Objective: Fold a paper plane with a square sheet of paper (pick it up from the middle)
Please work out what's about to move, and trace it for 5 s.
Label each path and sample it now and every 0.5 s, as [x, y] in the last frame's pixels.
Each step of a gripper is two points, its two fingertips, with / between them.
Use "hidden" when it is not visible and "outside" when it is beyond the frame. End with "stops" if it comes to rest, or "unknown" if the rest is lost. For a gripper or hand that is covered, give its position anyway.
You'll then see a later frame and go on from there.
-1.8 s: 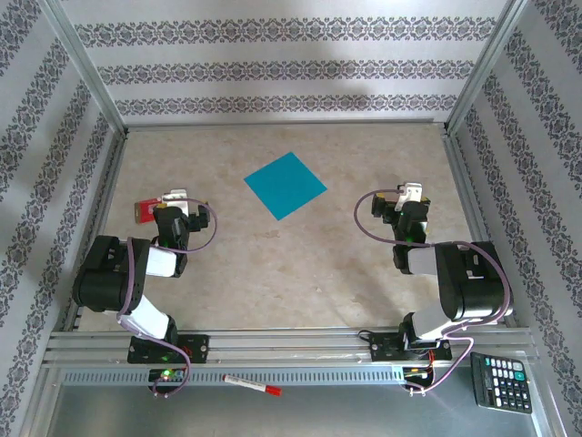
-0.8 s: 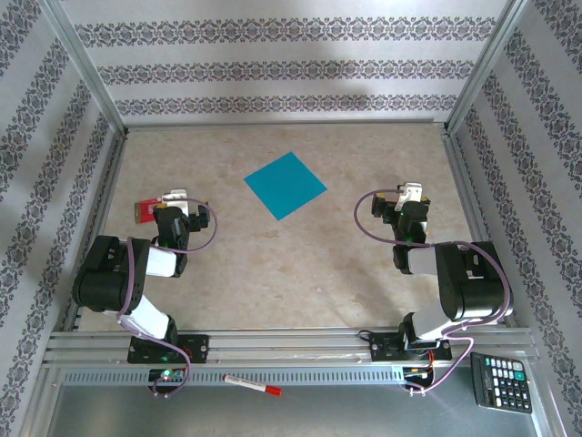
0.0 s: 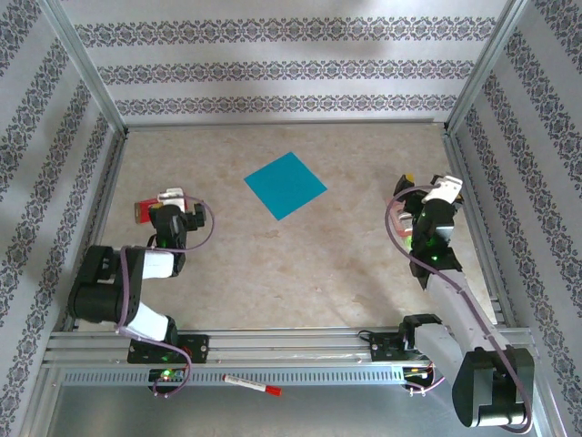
blue square paper sheet: [286, 186] [286, 186] [286, 186] [286, 186] [284, 190] [281, 198] [279, 201] [278, 200] stops
robot's left gripper: [163, 205]/[195, 202] [162, 184]/[193, 173] [176, 214]/[204, 200] [203, 205]/[229, 195] [225, 201]/[253, 196] [225, 209]/[253, 204] [220, 222]/[248, 215] [235, 227]/[259, 220] [250, 207]/[276, 206] [251, 201]/[279, 202] [262, 198]/[290, 198]
robot's right gripper: [411, 176]/[445, 189] [379, 170]/[410, 181] [376, 184]/[403, 198] [338, 191]/[368, 195] [298, 178]/[319, 179] [300, 181]/[317, 187] [284, 211]/[301, 221] [277, 215]/[293, 227] [327, 195]/[341, 208] [334, 200]/[349, 213] [336, 202]/[350, 216]

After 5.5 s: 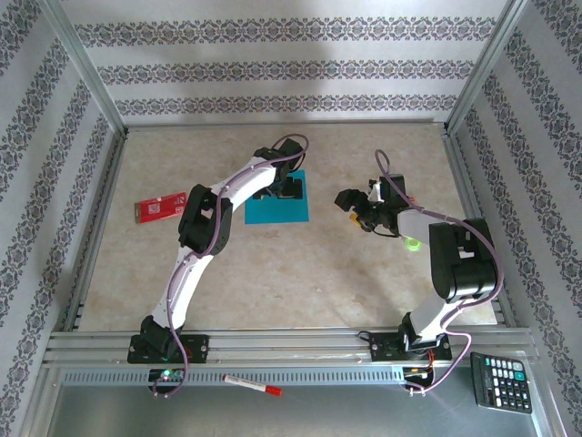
blue square paper sheet: [276, 198] [276, 197] [287, 199] [301, 208] [294, 225] [287, 242] stops
robot's left gripper: [263, 197]/[292, 197] [265, 198]/[291, 198] [282, 204]/[291, 203] [297, 215]/[301, 212] [285, 240]/[290, 237] [278, 246]/[284, 244] stops
robot's right gripper: [337, 202]/[350, 216] [338, 201]/[351, 215] [339, 200]/[352, 215] [337, 198]/[351, 210] [303, 222]/[318, 227] [298, 224]/[310, 229] [300, 223]/[310, 228] [311, 217]/[321, 223] [313, 217]/[323, 223] [315, 216]/[325, 222] [307, 219]/[316, 224]

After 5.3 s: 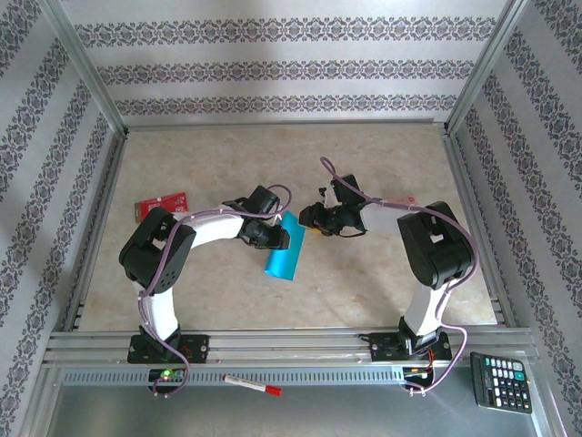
robot's left gripper: [277, 247]/[285, 247] [276, 247]/[285, 247] [276, 247]/[285, 247] [276, 247]/[285, 247] [276, 247]/[285, 247] [276, 247]/[285, 247] [277, 246]/[288, 247] [262, 245]/[280, 247] [283, 240]/[287, 240] [278, 242]/[281, 242] [280, 237]/[284, 237]
robot's right gripper: [300, 223]/[308, 227] [300, 224]/[308, 228] [301, 222]/[309, 226] [301, 228]/[301, 228] [293, 236]/[293, 236] stops

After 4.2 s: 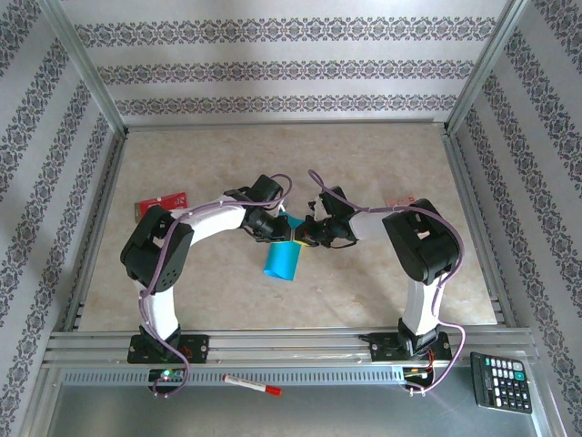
robot's left gripper: [285, 240]/[288, 240] [278, 242]/[282, 241] [281, 228]/[284, 228] [281, 229]/[285, 228] [280, 222]/[283, 221] [284, 218]/[288, 216] [279, 217]/[283, 215] [282, 241]/[285, 240] [274, 250]/[278, 248] [268, 262]/[272, 260] [265, 269]/[269, 267]

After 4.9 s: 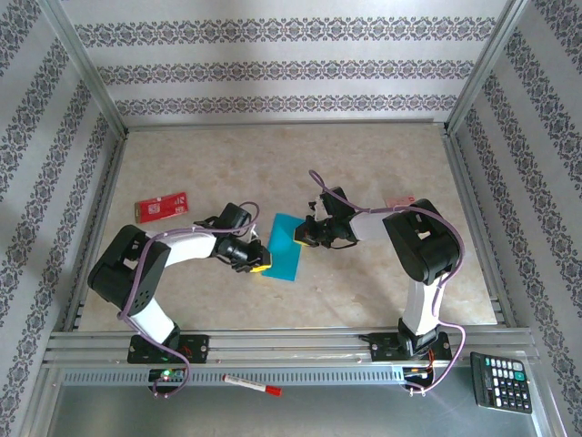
robot's left gripper: [266, 267]/[270, 265] [266, 267]/[270, 265] [265, 265]/[269, 263] [274, 243]/[277, 241] [278, 224]/[281, 222] [274, 226]/[279, 224] [273, 254]/[277, 253] [270, 255]/[273, 254] [269, 258]/[270, 258] [267, 262]/[268, 262] [266, 264]/[266, 264]
robot's right gripper: [296, 240]/[296, 240] [296, 240]/[296, 240] [296, 240]/[296, 240] [296, 240]/[296, 240] [296, 240]/[296, 240] [296, 240]/[296, 240] [296, 240]/[296, 240] [296, 240]/[296, 240] [296, 240]/[296, 240] [295, 232]/[298, 233] [265, 241]/[265, 241]

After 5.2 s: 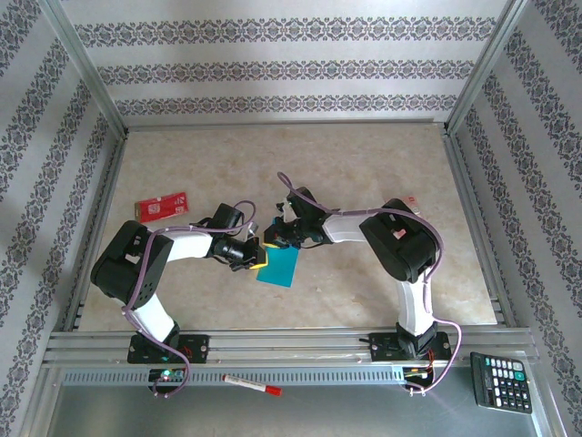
robot's left gripper: [266, 264]/[266, 264] [266, 265]/[266, 265] [266, 266]/[266, 266] [266, 266]/[266, 266] [266, 266]/[266, 266] [266, 265]/[266, 265] [264, 267]/[264, 267] [263, 257]/[264, 257] [269, 244]/[270, 244] [269, 248]/[269, 248] [266, 261]/[266, 261]
robot's right gripper: [263, 243]/[263, 243] [266, 239]/[266, 239] [270, 230]/[270, 230] [274, 223]/[274, 223] [287, 208]/[287, 208] [273, 223]/[273, 223] [270, 233]/[270, 233] stops

